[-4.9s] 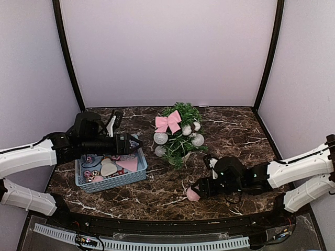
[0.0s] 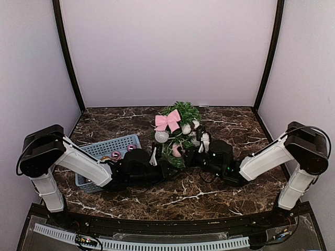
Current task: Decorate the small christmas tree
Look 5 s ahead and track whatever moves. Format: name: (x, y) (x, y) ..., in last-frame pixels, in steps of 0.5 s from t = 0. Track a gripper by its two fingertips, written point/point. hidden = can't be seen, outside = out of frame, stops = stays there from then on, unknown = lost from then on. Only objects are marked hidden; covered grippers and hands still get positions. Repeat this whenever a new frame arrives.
small christmas tree: (178, 135) (177, 134) (177, 135) (178, 135) (178, 135) (178, 135) (176, 135) (175, 134) (174, 134) (172, 133) (171, 134)
pink pom-pom: (177, 150) (176, 148) (180, 150) (185, 158) (186, 170) (187, 168) (193, 165) (199, 161) (212, 146) (212, 136) (200, 117)
left gripper: (179, 169)/(179, 172) (179, 169)/(179, 172) (179, 168)/(179, 171) (179, 168)/(179, 171) (179, 167)/(179, 170) (179, 164)/(179, 167) (174, 164)/(174, 167) (169, 165)/(169, 168) (166, 163)/(166, 167) (156, 160)/(155, 163) (150, 159)/(149, 162)
right gripper: (179, 149)/(182, 155) (178, 148)/(181, 154) (180, 149)/(183, 156) (183, 151)/(187, 162) (184, 157)/(189, 169) (186, 165)/(191, 172) (192, 163)/(195, 169) (199, 160)/(201, 164) (212, 145)/(214, 149) (211, 135)/(213, 139) (200, 116)/(202, 120)

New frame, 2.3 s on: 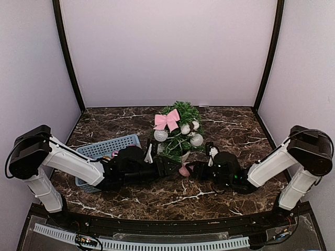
small christmas tree: (178, 135) (177, 135) (175, 134) (174, 134) (172, 133) stops
pink pom-pom: (186, 169) (191, 166) (196, 163) (207, 151) (212, 140) (204, 124) (194, 109) (186, 112) (183, 114) stops
left gripper: (181, 164)/(181, 167) (176, 164)/(176, 167) (170, 165)/(170, 168) (167, 164)/(167, 167) (159, 161)/(159, 164) (152, 160)/(152, 162) (148, 158)/(147, 161) (148, 158)/(147, 161) (148, 158)/(147, 161) (147, 157)/(147, 160) (133, 149)/(133, 152)
right gripper: (186, 165)/(189, 173) (190, 163)/(194, 170) (196, 162)/(198, 166) (208, 151)/(210, 155) (212, 139)/(214, 143) (204, 123)/(206, 127) (193, 109)/(195, 112) (185, 112)/(188, 117) (181, 114)/(185, 120) (182, 114)/(186, 121) (193, 109)/(200, 120)

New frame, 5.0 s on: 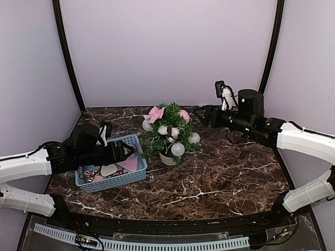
pink pom-pom: (98, 180) (98, 180) (98, 180) hidden hidden (99, 159) (121, 135) (153, 128) (156, 125) (163, 126) (203, 125)
left gripper: (134, 149)/(134, 151) (109, 156)/(108, 159) (104, 165)/(103, 168) (101, 175)/(96, 179) (99, 174)/(97, 176) (102, 152)/(100, 156) (123, 128)/(122, 131) (155, 121)/(155, 124) (158, 118)/(158, 120) (156, 119)/(156, 121) (142, 127)/(142, 130)
right gripper: (193, 109)/(199, 120) (196, 111)/(203, 121) (198, 113)/(204, 123) (199, 117)/(205, 127) (203, 117)/(209, 127) (204, 112)/(211, 123) (190, 110)/(193, 122) (170, 118)/(160, 130) (165, 119)/(152, 130) (162, 124)/(163, 128) (201, 124)/(203, 127)

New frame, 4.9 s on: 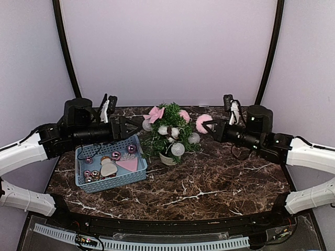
pink pom-pom: (183, 116) (183, 116) (183, 116) (182, 117) (182, 117) (182, 117) (182, 117) (182, 117) (181, 117) (181, 120) (179, 125)
pink pom-pom: (204, 123) (196, 135) (191, 140) (190, 142) (188, 142) (188, 142) (189, 142) (189, 142) (188, 143) (184, 146) (179, 151)
left gripper: (141, 126)/(141, 129) (148, 138)/(148, 140) (155, 146)/(155, 148) (159, 148)/(158, 151) (159, 149)/(158, 151) (154, 143)/(154, 146) (149, 136)/(149, 139) (147, 130)/(147, 133) (148, 130)/(147, 133) (151, 127)/(150, 130) (155, 121)/(154, 124)
right gripper: (202, 123)/(204, 126) (193, 134)/(194, 136) (186, 138)/(187, 141) (184, 141)/(185, 144) (183, 141)/(184, 144) (188, 135)/(193, 142) (195, 133)/(201, 141) (191, 126)/(196, 133) (188, 126)/(191, 132) (185, 130)/(188, 136) (179, 136)/(182, 142)

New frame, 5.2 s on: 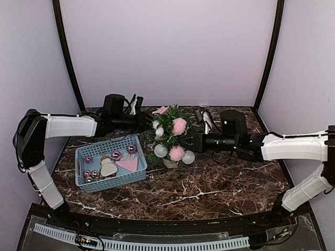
pink felt triangle: (128, 164) (128, 164) (128, 164) (128, 164) (128, 164) (130, 164) (136, 156) (143, 148) (153, 145) (168, 156) (177, 158)
left gripper: (156, 119)/(155, 122) (145, 130)/(143, 133) (126, 151)/(124, 155) (121, 161)/(119, 164) (117, 159)/(115, 162) (120, 162)/(117, 164) (124, 150)/(123, 153) (129, 137)/(128, 140) (138, 130)/(138, 133) (155, 136)/(154, 139) (155, 131)/(155, 134)
right gripper: (177, 139)/(181, 144) (188, 131)/(192, 140) (193, 128)/(198, 137) (197, 125)/(202, 135) (197, 124)/(203, 135) (197, 125)/(202, 135) (189, 123)/(189, 133) (180, 119)/(174, 131) (170, 123)/(161, 135) (162, 141)/(157, 151) (164, 153)/(166, 156)

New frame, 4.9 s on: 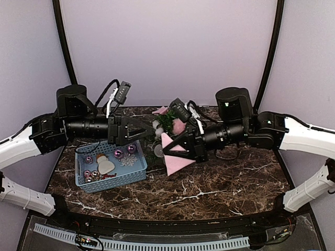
pink felt triangle: (175, 155) (181, 165) (181, 166) (181, 166) (182, 163) (183, 161) (187, 159) (199, 155) (209, 147) (210, 142) (206, 140)
left gripper: (154, 130)/(154, 133) (160, 134)/(159, 138) (167, 141)/(163, 149) (168, 142)/(166, 146) (167, 140)/(166, 145) (165, 137)/(163, 143) (161, 130)/(158, 137) (142, 109)/(142, 112) (141, 117)/(141, 120) (141, 122)/(141, 125) (141, 125)/(141, 128)
right gripper: (163, 150)/(164, 153) (167, 161)/(169, 165) (167, 162)/(169, 166) (167, 162)/(170, 166) (167, 158)/(169, 162) (168, 152)/(169, 156) (170, 147)/(171, 150) (186, 143)/(187, 145) (199, 135)/(200, 138) (201, 131)/(202, 134) (197, 128)/(198, 131)

